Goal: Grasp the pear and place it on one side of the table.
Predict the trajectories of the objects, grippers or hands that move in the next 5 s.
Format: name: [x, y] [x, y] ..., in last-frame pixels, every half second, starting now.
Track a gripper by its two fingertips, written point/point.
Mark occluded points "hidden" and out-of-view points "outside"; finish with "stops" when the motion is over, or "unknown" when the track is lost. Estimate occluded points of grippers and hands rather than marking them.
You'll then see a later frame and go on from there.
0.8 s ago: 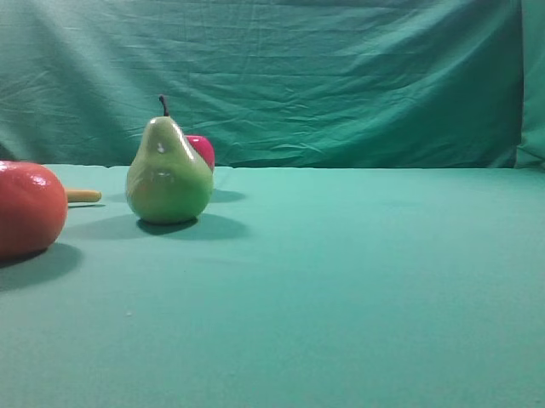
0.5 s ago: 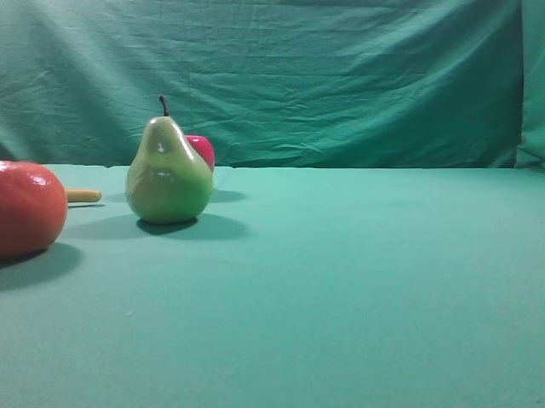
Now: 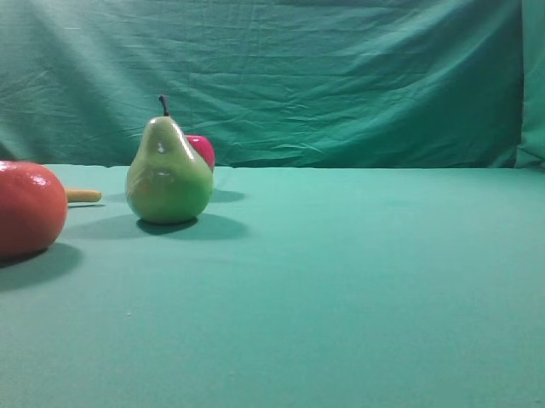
green pear: [169, 174] [169, 174] [169, 174] [169, 174] [169, 174] [169, 174] [177, 173] [318, 37] [430, 122] [501, 178] [500, 180]
black robot gripper: outside outside outside outside [209, 53]/[290, 54] [118, 114]/[217, 109] [136, 180]/[207, 162] [281, 45]/[351, 32] [389, 131]/[463, 114] [461, 141]/[537, 128] [468, 54]/[541, 54]

